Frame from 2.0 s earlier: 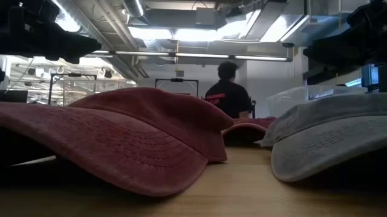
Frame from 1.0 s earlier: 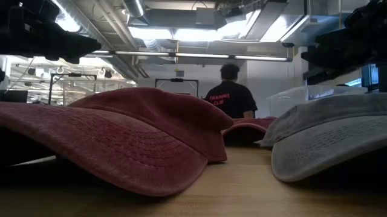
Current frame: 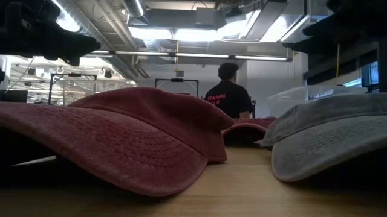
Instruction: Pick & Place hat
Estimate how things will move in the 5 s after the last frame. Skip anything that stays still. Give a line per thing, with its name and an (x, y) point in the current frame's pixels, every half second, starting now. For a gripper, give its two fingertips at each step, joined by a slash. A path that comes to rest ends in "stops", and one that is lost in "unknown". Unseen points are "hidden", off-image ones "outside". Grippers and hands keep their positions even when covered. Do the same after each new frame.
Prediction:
gray baseball cap: (345, 135) (345, 135) (345, 137) (346, 140) (347, 140) (347, 140) (347, 140) (347, 140) (339, 129) (323, 101) (305, 67)
robot's right gripper: (302, 38)/(290, 51) (321, 62)/(304, 79) (369, 142)/(353, 146) (362, 161)/(346, 155) (345, 125)/(336, 125) (355, 165)/(345, 157) (359, 172)/(355, 170) (340, 147)/(339, 146) (323, 103)/(322, 103) (309, 66)/(308, 66) (289, 20)/(289, 21)

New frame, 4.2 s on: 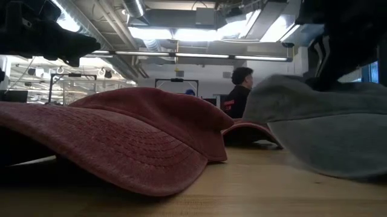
gray baseball cap: (334, 122) (316, 87) (297, 53) (288, 29) (308, 51) (303, 78) (303, 98) (302, 104) stops
robot's right gripper: (317, 89)/(316, 89) (304, 51)/(303, 52) outside outside (313, 27)/(314, 26) (298, 54)/(298, 53) (302, 73)/(303, 71) (300, 83)/(303, 78) (297, 78)/(303, 74) (280, 65)/(284, 64) (267, 62)/(268, 63)

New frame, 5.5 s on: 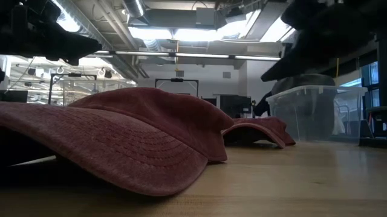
red baseball cap: (118, 136) (118, 136) (118, 136) (118, 136) (118, 136) (118, 136) (118, 136) (118, 136) (120, 136) (129, 125) (152, 85)
robot's left gripper: (102, 48)/(98, 45) (102, 41)/(93, 33) (100, 41)/(91, 29) (124, 36)/(116, 25) (151, 51)/(144, 43) (153, 54)/(142, 43) (170, 56)/(158, 44) (172, 115)/(162, 112) (169, 156)/(160, 159) (162, 156)/(161, 156) (171, 84)/(171, 83)
robot's right gripper: (268, 76)/(263, 80) (282, 85)/(274, 88) (283, 86)/(275, 89) (268, 91)/(264, 92) (265, 96)/(262, 97) (265, 96)/(262, 97) (264, 95)/(262, 97) (268, 96)/(264, 98) stops

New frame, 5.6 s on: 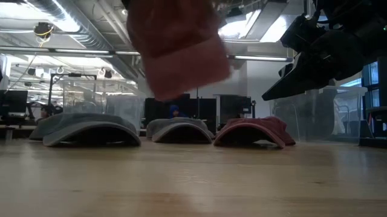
red baseball cap: (178, 40) (140, 30) (121, 45) (118, 72) (114, 89) (112, 99) stops
robot's left gripper: outside outside (129, 18)/(129, 18) (130, 48)/(130, 49) (125, 70)/(126, 71) (119, 77)/(120, 78) (119, 77)/(119, 78) (116, 73)/(118, 80) (112, 65)/(118, 71) (104, 65)/(113, 70) (147, 44)/(150, 38)
robot's right gripper: (269, 97)/(264, 99) (269, 97)/(264, 99) (269, 97)/(264, 99) (268, 97)/(264, 99) (268, 97)/(264, 99) (268, 97)/(264, 99) (268, 97)/(264, 99) (269, 97)/(264, 99) (270, 97)/(265, 99) (270, 97)/(265, 99) (250, 88)/(250, 93)

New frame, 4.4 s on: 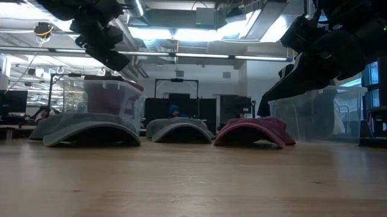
red baseball cap: (255, 132) (255, 132) (255, 132) (255, 132) (255, 132) (255, 133) (255, 133) (250, 117) (243, 97) (233, 85) (219, 79)
robot's left gripper: (106, 64)/(115, 70) (138, 53)/(144, 50) (164, 21)/(164, 11) (169, 3)/outside (173, 13)/(172, 2) (173, 12)/(172, 1) (173, 12)/(172, 2) (173, 12)/(172, 2) (173, 12)/(172, 2) (173, 12)/(172, 2) outside
robot's right gripper: (270, 97)/(265, 99) (259, 97)/(258, 101) (238, 71)/(240, 75) (240, 83)/(246, 88) (244, 115)/(252, 116) (249, 146)/(256, 144) (251, 148)/(252, 147) (238, 110)/(238, 110) (240, 66)/(240, 66) (258, 22)/(259, 22) (253, 2)/(253, 2)

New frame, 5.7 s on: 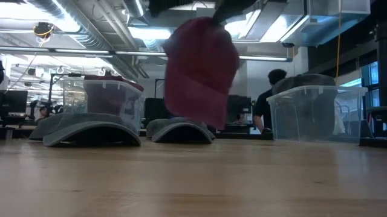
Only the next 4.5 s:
red baseball cap: (200, 71) (197, 71) (196, 72) (192, 64) (180, 38) (151, 23) (124, 34) (117, 54) (119, 65) (121, 71)
robot's left gripper: (193, 2)/outside (202, 27)/(205, 17) (202, 23)/(203, 20) (202, 24)/(202, 24) outside outside (126, 0)/(126, 0) (126, 22)/(126, 22) (130, 42)/(130, 42) (129, 45)/(129, 45)
robot's right gripper: (213, 24)/(213, 24) (208, 22)/(208, 22) (208, 23)/(208, 23) (211, 23)/(209, 24) (249, 1)/(243, 7) (273, 22)/(262, 31) (266, 42)/(263, 49) (264, 41)/(262, 49) (264, 41)/(262, 49) (262, 45)/(260, 52)

